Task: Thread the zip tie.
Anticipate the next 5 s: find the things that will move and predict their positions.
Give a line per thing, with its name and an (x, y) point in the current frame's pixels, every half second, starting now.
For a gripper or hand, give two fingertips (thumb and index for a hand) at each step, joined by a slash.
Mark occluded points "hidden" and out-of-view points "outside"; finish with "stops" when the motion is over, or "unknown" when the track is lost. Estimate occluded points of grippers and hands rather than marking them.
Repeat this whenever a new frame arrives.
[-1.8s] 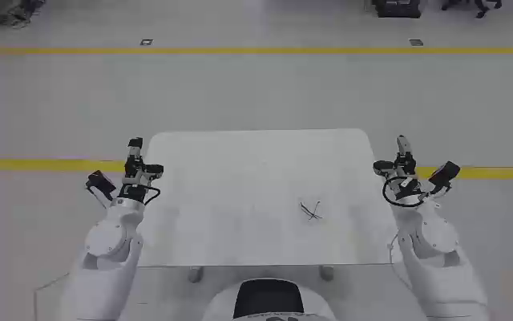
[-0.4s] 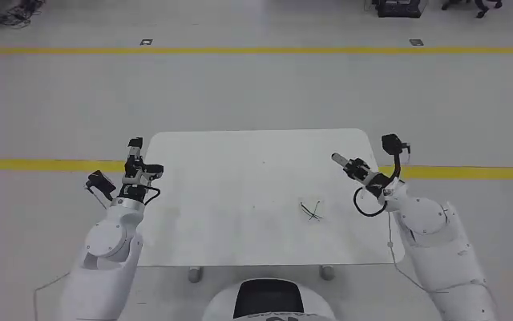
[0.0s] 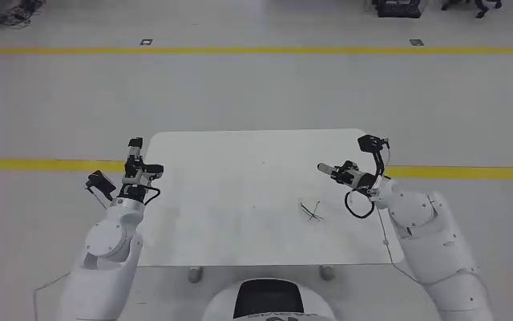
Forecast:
robot's right gripper: (318, 166)/(345, 169) (306, 169)/(338, 160) (298, 177)/(331, 165) (297, 183)/(327, 162) (297, 188)/(327, 166) (304, 205)/(327, 177) (303, 209)/(326, 180) (302, 213)/(324, 185) (300, 217)/(322, 189) (301, 221)/(322, 193) (301, 221)/(322, 193)

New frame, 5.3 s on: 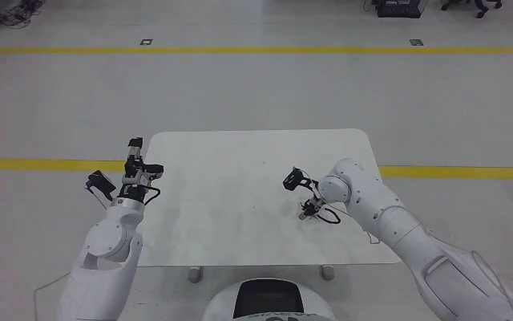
robot's right gripper: (300, 220)/(322, 192) (301, 216)/(320, 193) (306, 213)/(317, 201) (307, 213)/(314, 204) (307, 213)/(312, 206) (307, 212)/(312, 206) (307, 209)/(310, 205) stops

